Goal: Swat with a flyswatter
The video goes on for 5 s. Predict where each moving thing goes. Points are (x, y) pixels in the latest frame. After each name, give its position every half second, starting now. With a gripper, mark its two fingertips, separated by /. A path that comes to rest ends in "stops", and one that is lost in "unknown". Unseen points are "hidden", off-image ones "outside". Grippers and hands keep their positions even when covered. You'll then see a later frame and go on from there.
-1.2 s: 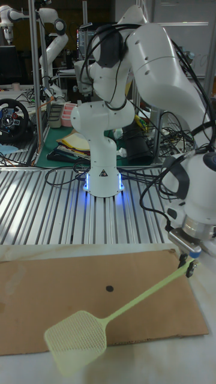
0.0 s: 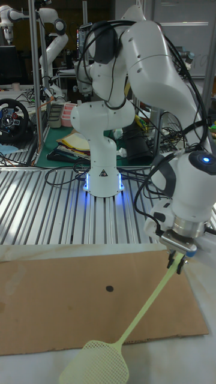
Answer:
light green flyswatter: (128, 331) (137, 333) (148, 334) (152, 336) (153, 338) (153, 339) (153, 339) (148, 337) (137, 333) (123, 327) (110, 320)
robot gripper: (168, 268)/(179, 274) (167, 268)/(177, 272) (164, 267)/(175, 271) (163, 268)/(174, 271) (162, 269)/(173, 272) (161, 270)/(172, 273) (161, 270)/(172, 273) (158, 269)/(169, 272) (150, 264)/(161, 267) (136, 255)/(146, 258) (122, 247)/(132, 249)

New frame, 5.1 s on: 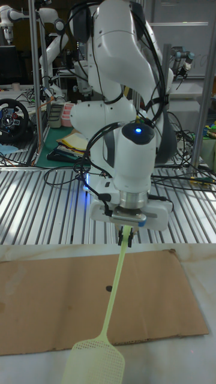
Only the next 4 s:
light green flyswatter: (107, 319) (108, 317) (110, 314) (101, 318) (95, 322) (93, 327) (91, 331) stops
robot gripper: (119, 245)/(130, 247) (119, 244)/(129, 245) (117, 242)/(128, 243) (116, 241)/(128, 243) (114, 241)/(131, 243) (110, 240)/(135, 244) (107, 238)/(140, 243) (110, 232)/(143, 238) (113, 226)/(147, 232)

